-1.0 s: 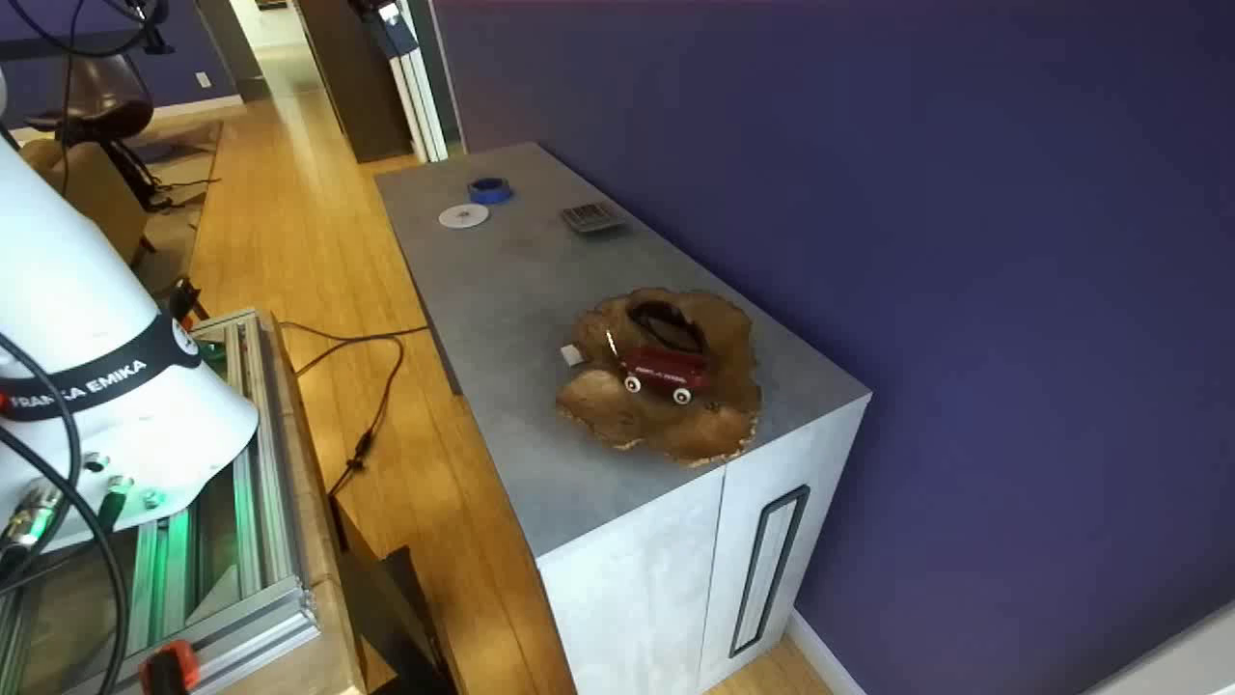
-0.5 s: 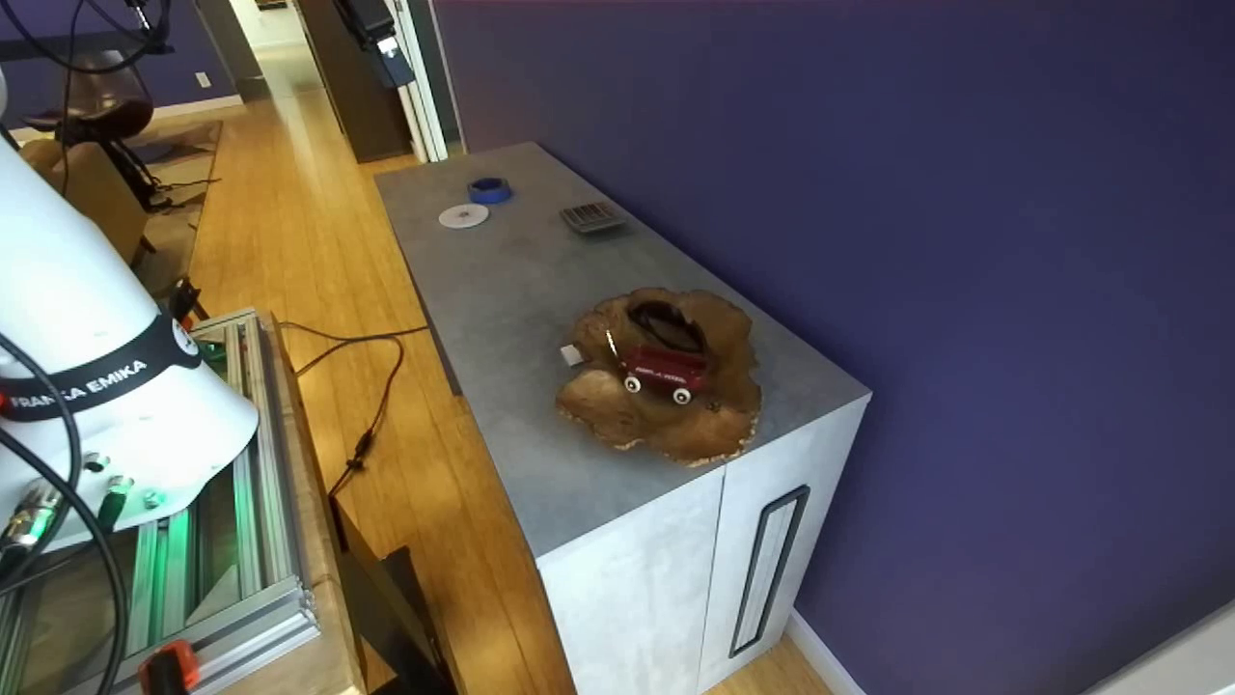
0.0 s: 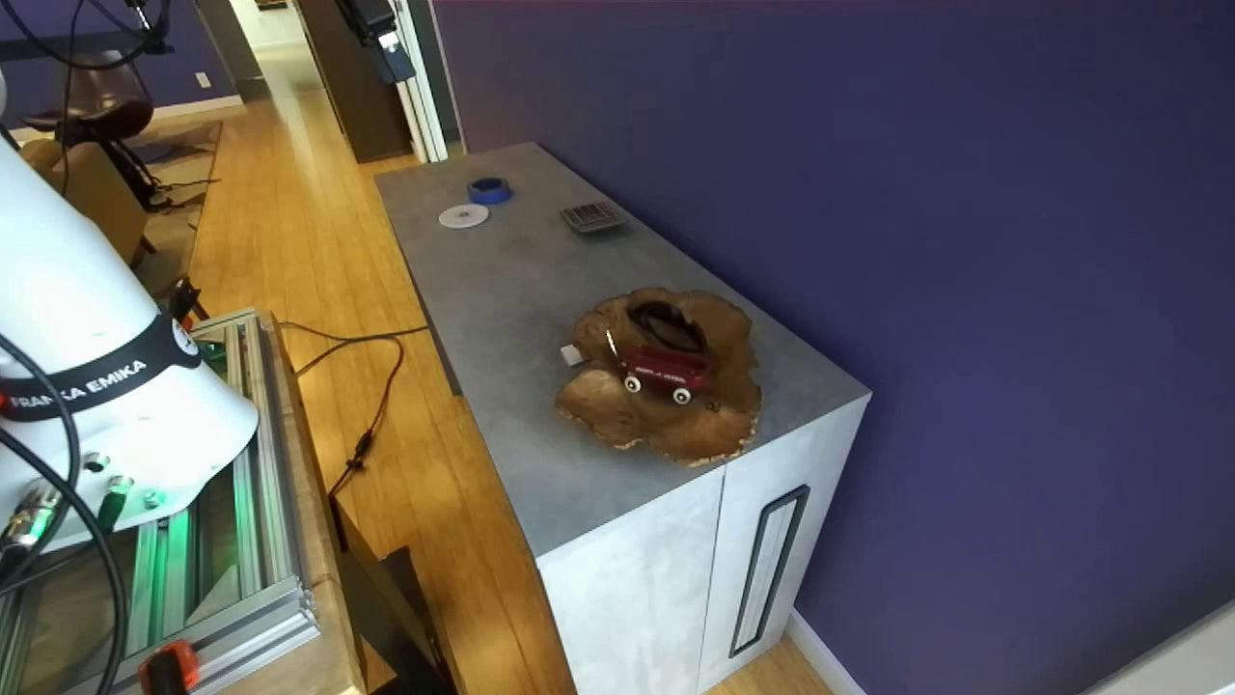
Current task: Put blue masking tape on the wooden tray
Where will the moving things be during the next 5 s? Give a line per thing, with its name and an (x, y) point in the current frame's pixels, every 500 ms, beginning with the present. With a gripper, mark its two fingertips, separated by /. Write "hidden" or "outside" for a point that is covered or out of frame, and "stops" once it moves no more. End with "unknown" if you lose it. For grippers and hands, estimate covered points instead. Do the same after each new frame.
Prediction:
blue masking tape roll: (490, 191) (490, 191) (490, 191) (490, 191) (490, 191) (490, 191) (490, 191) (490, 191) (488, 191) (478, 183) (493, 133)
gripper: (410, 77)/(399, 80) (392, 129)/(364, 130) (385, 141)/(349, 134) (394, 146)/(358, 135) (439, 173)/(411, 163) (464, 171)/(440, 162) (492, 169)/(470, 162) (511, 183)/(489, 175) (510, 200)/(497, 195) (494, 190)/(489, 189) (514, 131)/(510, 131)

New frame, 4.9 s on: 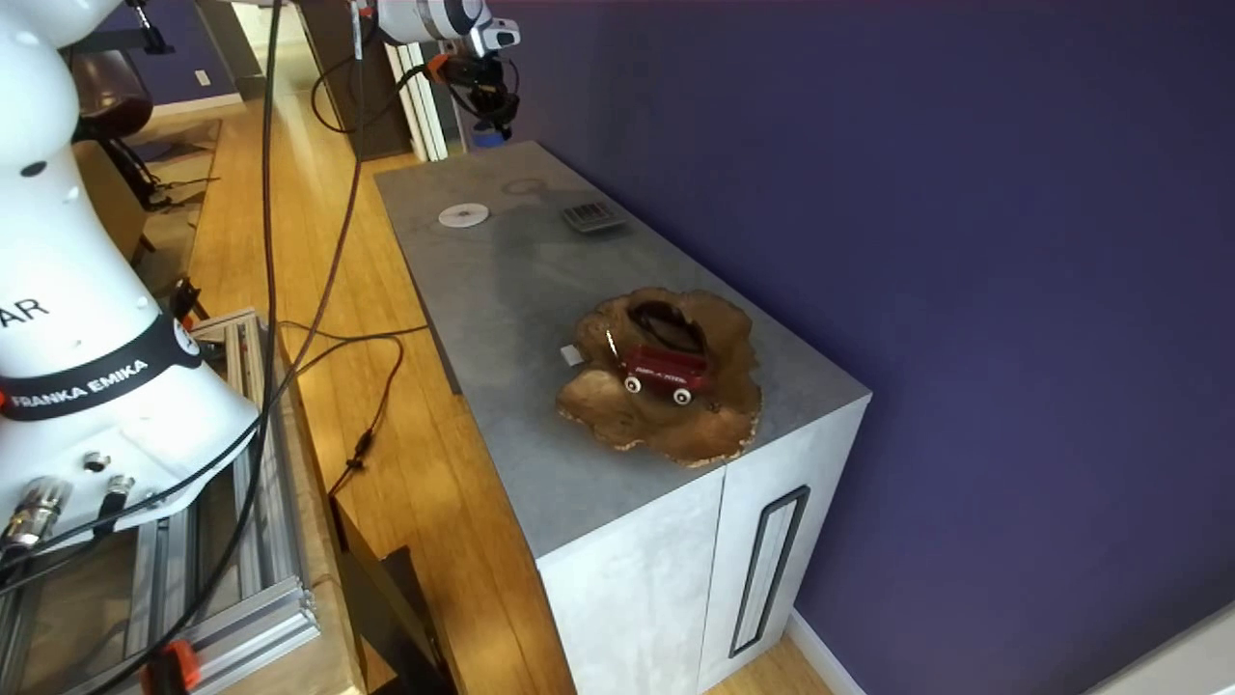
blue masking tape roll: (490, 133) (508, 133) (508, 137) (529, 144) (551, 154) (551, 159) (586, 189) (624, 250) (659, 321) (664, 348) (664, 368)
gripper: (508, 137)/(504, 137) (521, 137)/(519, 136) (515, 145)/(513, 144) (537, 153)/(535, 152) (561, 166)/(559, 164) (557, 176)/(556, 173) (577, 202)/(576, 199) (638, 267)/(641, 262) (634, 348)/(639, 342) (610, 370)/(617, 365) (627, 390)/(634, 384)

